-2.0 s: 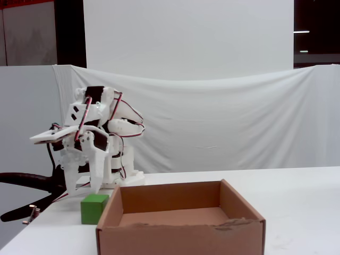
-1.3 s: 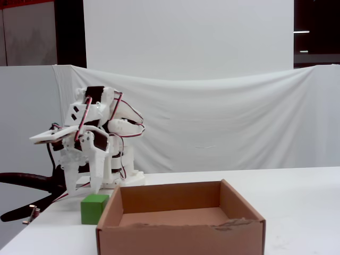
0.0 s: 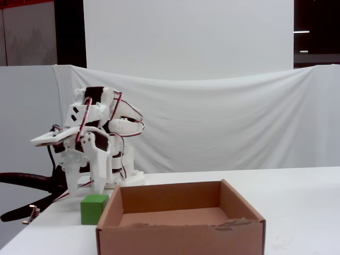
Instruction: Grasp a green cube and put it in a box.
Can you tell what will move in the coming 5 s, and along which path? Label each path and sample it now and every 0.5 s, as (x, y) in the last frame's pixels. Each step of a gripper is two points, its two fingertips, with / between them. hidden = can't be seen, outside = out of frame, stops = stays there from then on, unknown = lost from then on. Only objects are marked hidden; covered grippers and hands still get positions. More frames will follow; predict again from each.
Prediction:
gripper: (73, 208)/(81, 209) (68, 205)/(79, 205) (60, 193)/(77, 193) (65, 190)/(83, 190) (56, 208)/(74, 212) (82, 194)/(96, 192) (81, 201)/(96, 198) (82, 217)/(97, 214) (90, 222)/(103, 218) (88, 228)/(102, 224) (88, 235)/(102, 231)

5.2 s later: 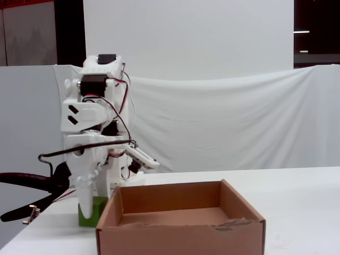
green cube: (93, 211) (93, 211) (92, 210) (93, 196) (95, 159) (109, 164) (126, 175) (133, 186) (137, 197) (141, 208) (143, 212)
gripper: (89, 237)/(103, 233) (90, 238)/(101, 234) (90, 233)/(95, 231) (91, 218)/(96, 217) (90, 172)/(94, 172) (102, 184)/(108, 183) (125, 192)/(131, 191) (140, 207)/(146, 205) (143, 226)/(149, 225) (144, 233)/(150, 231) (144, 234)/(150, 232)

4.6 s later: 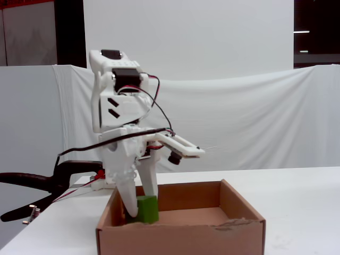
gripper: (145, 233)/(150, 231) (144, 234)/(150, 232) (145, 234)/(157, 230) (114, 191)/(131, 190) (74, 185)/(89, 185) (71, 207)/(82, 207) stops

